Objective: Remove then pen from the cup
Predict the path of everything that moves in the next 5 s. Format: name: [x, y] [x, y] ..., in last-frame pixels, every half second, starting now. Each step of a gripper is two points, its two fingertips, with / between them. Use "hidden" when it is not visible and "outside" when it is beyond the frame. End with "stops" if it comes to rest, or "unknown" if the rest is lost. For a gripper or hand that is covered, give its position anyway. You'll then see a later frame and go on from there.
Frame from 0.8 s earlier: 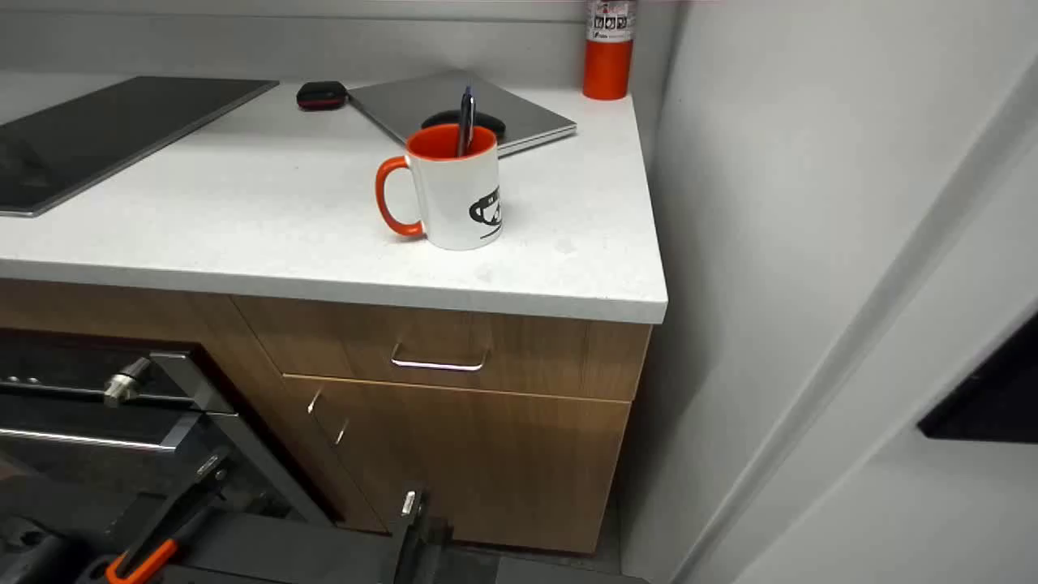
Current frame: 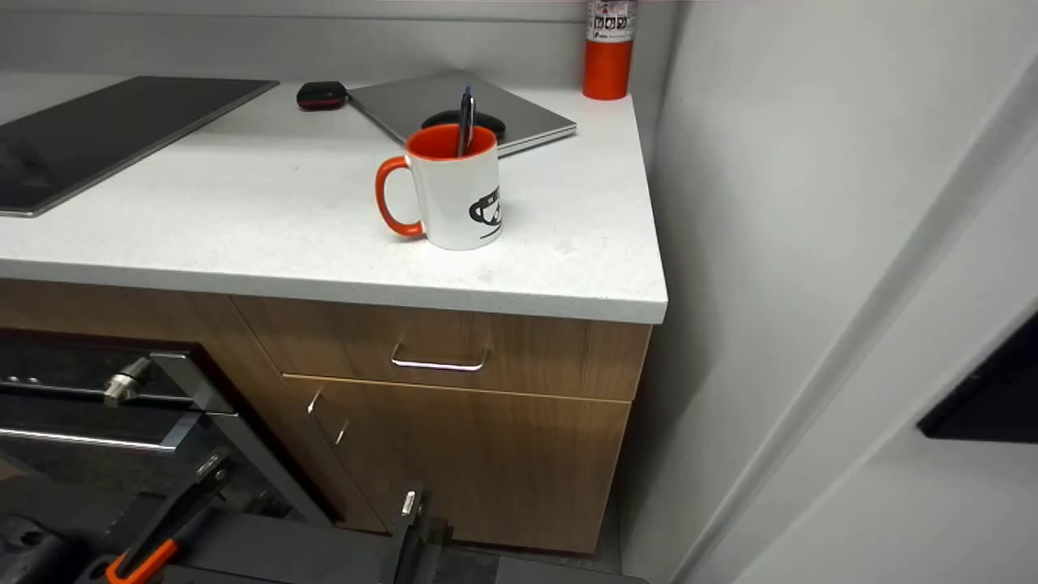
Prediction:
dark ballpoint pen: [462, 152] [462, 152] [462, 152] [462, 152] [462, 152] [465, 146] [468, 103] [450, 23] [421, 71] [391, 120] [370, 156]
black robot gripper: outside outside [399, 81]/[494, 78] [409, 90]/[499, 89] [431, 109]/[499, 111] [461, 115]/[489, 116] [472, 107]/[488, 107] outside outside outside [365, 136]/[379, 133]

